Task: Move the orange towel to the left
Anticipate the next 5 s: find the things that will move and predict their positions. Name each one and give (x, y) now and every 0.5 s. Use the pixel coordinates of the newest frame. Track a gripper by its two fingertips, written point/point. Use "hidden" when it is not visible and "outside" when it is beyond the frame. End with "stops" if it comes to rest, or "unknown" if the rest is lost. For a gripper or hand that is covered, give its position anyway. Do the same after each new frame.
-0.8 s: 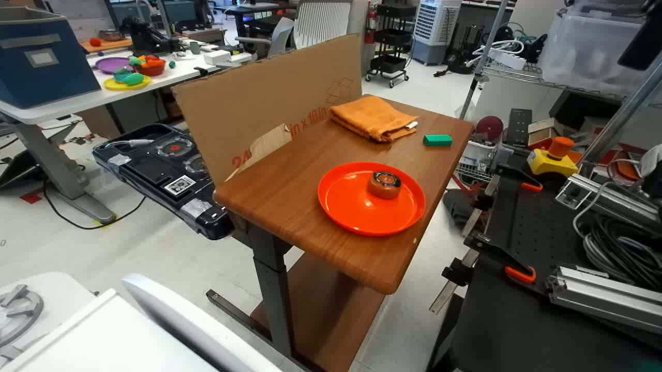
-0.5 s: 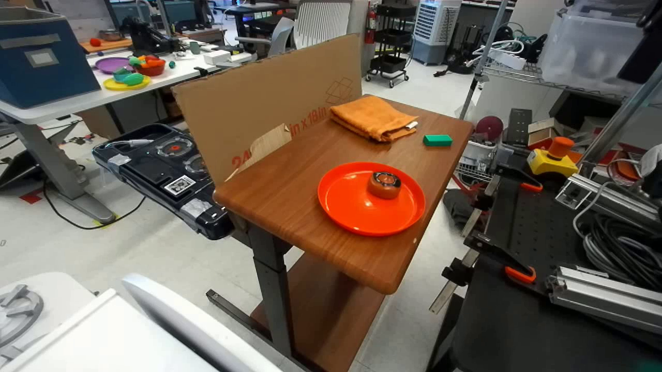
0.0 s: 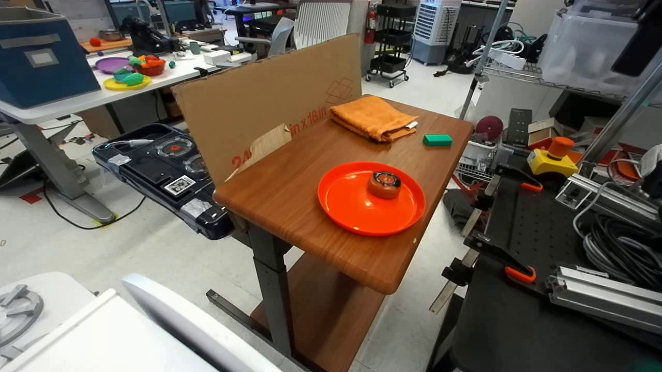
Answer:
folded orange towel: (373, 118) (373, 118) (373, 118) (373, 118) (373, 118) (373, 118) (373, 118) (373, 118) (359, 128) (340, 139) (331, 141)
gripper: (632, 70)/outside (540, 74)/(553, 77) (471, 88)/(462, 102) (451, 98)/(445, 113) (427, 90)/(414, 97) (413, 81)/(395, 85) (397, 90)/(377, 97) (382, 107)/(361, 117) (374, 119)/(352, 132) (344, 136)/(322, 156) (338, 124)/(316, 143)

